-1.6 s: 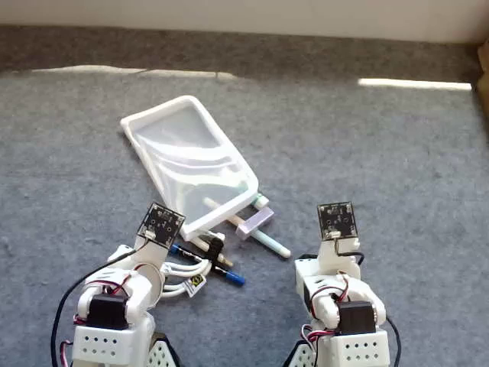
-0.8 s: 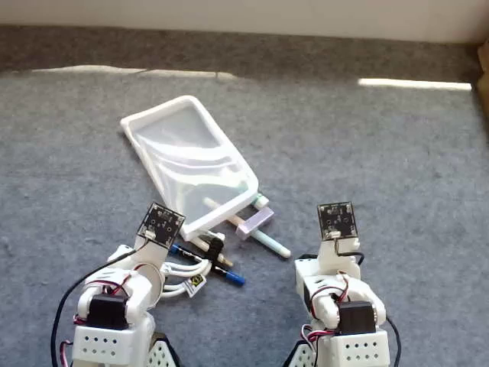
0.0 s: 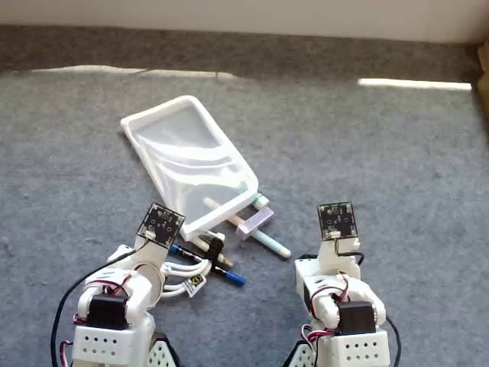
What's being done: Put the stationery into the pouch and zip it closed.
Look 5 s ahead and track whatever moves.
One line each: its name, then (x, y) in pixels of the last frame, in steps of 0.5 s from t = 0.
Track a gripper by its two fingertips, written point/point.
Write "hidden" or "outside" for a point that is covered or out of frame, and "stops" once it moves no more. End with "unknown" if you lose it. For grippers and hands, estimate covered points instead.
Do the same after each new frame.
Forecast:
left gripper: (138, 248)/(144, 251) (138, 248)/(144, 251) (138, 248)/(144, 251) (138, 248)/(144, 251) (138, 248)/(144, 251) (138, 248)/(144, 251) (138, 248)/(144, 251) (139, 248)/(144, 251) (134, 246)/(140, 248) (127, 243)/(132, 245) (123, 242)/(128, 244)

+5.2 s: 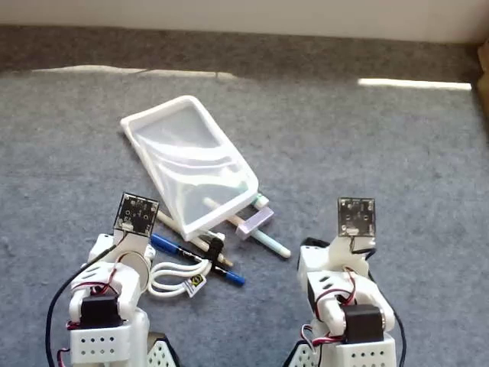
translucent white zipper pouch: (189, 164) (189, 164) (189, 164) (189, 164) (189, 164) (188, 165) (187, 165) (186, 163) (186, 162) (184, 161) (181, 157)
coiled white cable zipper pull: (187, 269) (187, 269) (187, 269) (187, 269) (187, 269) (190, 272) (192, 272) (190, 263) (190, 258) (189, 254) (186, 249)
left gripper: (122, 242)/(128, 244) (122, 242)/(128, 244) (122, 242)/(128, 244) (122, 242)/(128, 244) (122, 242)/(128, 244) (122, 242)/(128, 244) (122, 242)/(128, 244) (119, 240)/(132, 242) (114, 237)/(145, 233) (112, 234)/(168, 225) (118, 233)/(173, 226)
right gripper: (303, 243)/(308, 240) (302, 232)/(306, 229) (281, 237)/(287, 235) (245, 243)/(259, 239) (209, 249)/(231, 243) (207, 251)/(226, 248) (204, 252)/(220, 251) (199, 244)/(210, 242) (196, 239)/(204, 236) (194, 235)/(202, 232) (191, 229)/(199, 226)

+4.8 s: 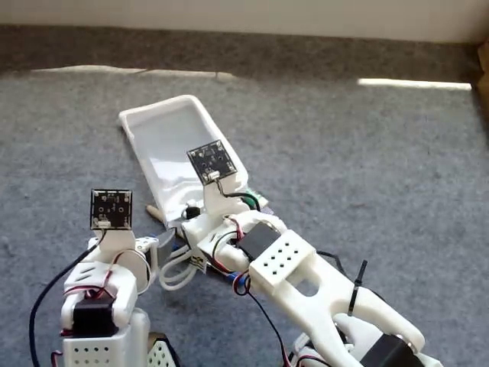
translucent white zipper pouch: (182, 158) (180, 154) (178, 150) (173, 156) (171, 157) (172, 157) (174, 157) (177, 157) (182, 159) (188, 161) (195, 164)
coiled white cable zipper pull: (186, 248) (187, 250) (189, 251) (197, 254) (213, 245) (225, 241) (232, 241) (239, 241) (240, 246) (236, 255) (232, 265)
left gripper: (118, 234)/(175, 229) (117, 232)/(169, 221) (117, 231)/(163, 214) (119, 227)/(140, 215) (120, 226)/(135, 215) (118, 227)/(139, 214) (114, 227)/(145, 214) (110, 228)/(152, 215) (110, 224)/(158, 208) (113, 217)/(162, 197) (116, 210)/(167, 187)
right gripper: (191, 229)/(199, 226) (191, 229)/(199, 226) (191, 230)/(199, 227) (195, 232)/(202, 228) (211, 223)/(219, 219) (224, 218)/(232, 214) (232, 217)/(240, 214) (240, 217)/(248, 213) (240, 222)/(248, 219) (233, 232)/(242, 227) (227, 242)/(236, 236)

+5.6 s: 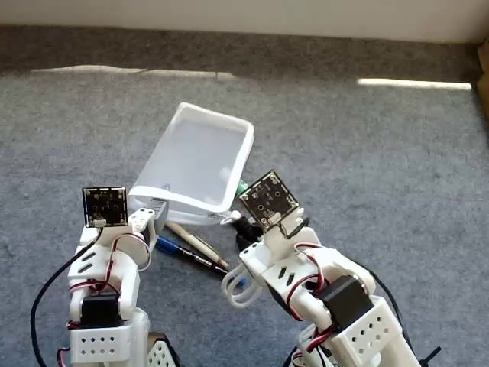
translucent white zipper pouch: (195, 164) (206, 167) (195, 167) (179, 175) (169, 187) (161, 191) (153, 193) (145, 196) (136, 200) stops
coiled white cable zipper pull: (241, 260) (259, 254) (260, 255) (269, 248) (259, 258) (246, 256) (231, 252) (221, 250) (215, 249) stops
left gripper: (116, 210)/(167, 187) (116, 210)/(167, 186) (123, 205)/(130, 191) (125, 206)/(131, 205) (114, 210)/(119, 210) (105, 208)/(111, 208) (97, 205)/(103, 204) (89, 205)/(94, 203) (79, 206)/(85, 205) stops
right gripper: (239, 237)/(248, 232) (258, 229)/(267, 225) (258, 230)/(267, 225) (263, 225)/(281, 216) (257, 209)/(284, 198) (255, 208)/(283, 197) (255, 210)/(282, 199) (247, 206)/(273, 194) (234, 198)/(259, 185) (225, 196)/(248, 180) (228, 196)/(245, 184)

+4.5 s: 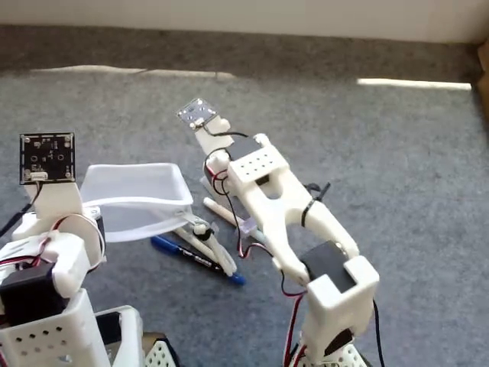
translucent white zipper pouch: (136, 200) (137, 200) (139, 195) (143, 185) (147, 175) (148, 171) (149, 170) (152, 161) (162, 152) stops
green and white glue stick: hidden (238, 195) (242, 193) (249, 189) (256, 186) (258, 184) hidden (264, 152) (253, 145) (226, 129) (192, 124)
coiled white cable zipper pull: (215, 249) (215, 248) (216, 241) (216, 229) (217, 217) (218, 204) (216, 192) (220, 181) (227, 174) hidden hidden
left gripper: (80, 206)/(86, 205) (81, 207)/(86, 205) (83, 200)/(88, 198) (85, 188)/(91, 186) (88, 175)/(94, 174) (88, 169)/(94, 167) (90, 167)/(96, 166) (92, 157)/(98, 156) (99, 146)/(104, 144) (101, 137)/(107, 135) (101, 135)/(106, 133)
right gripper: (225, 196)/(248, 180) (228, 196)/(245, 184) (233, 192)/(248, 183) (239, 187)/(254, 179) (246, 181)/(260, 174) (250, 176)/(264, 170) (254, 161)/(271, 156) (252, 150)/(272, 144) (238, 144)/(261, 137) (209, 124)/(236, 115) (175, 117)/(205, 107)

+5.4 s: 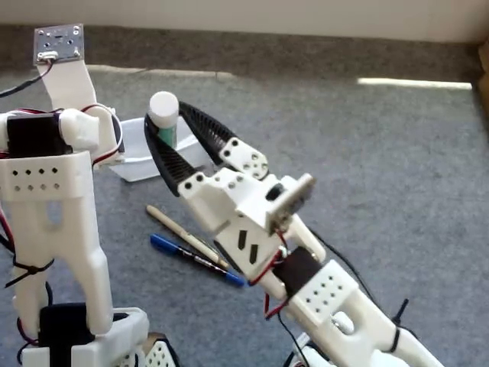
translucent white zipper pouch: (161, 148) (161, 149) (162, 152) (164, 154) (160, 152) (156, 151) (135, 152) (129, 159) stops
green and white glue stick: (165, 122) (151, 125) (157, 138) (158, 144) (163, 146) (169, 148) (149, 148) (135, 155) stops
coiled white cable zipper pull: hidden (225, 164) (227, 174) (229, 177) (225, 173) (221, 168) (198, 153) (200, 162) stops
left gripper: (100, 135)/(105, 133) (101, 135)/(106, 133) (102, 135)/(107, 134) (104, 135)/(109, 134) (100, 136)/(105, 135) (96, 137)/(101, 136) (74, 148)/(79, 145) (72, 159)/(78, 156) stops
right gripper: (147, 115)/(180, 104) (134, 119)/(160, 108) (140, 133)/(164, 122) (142, 143)/(164, 127) (164, 147)/(187, 131) (186, 151)/(209, 135) (218, 159)/(242, 146) (245, 176)/(270, 166) (250, 185)/(276, 179) (250, 194)/(276, 191) (251, 211)/(276, 206)

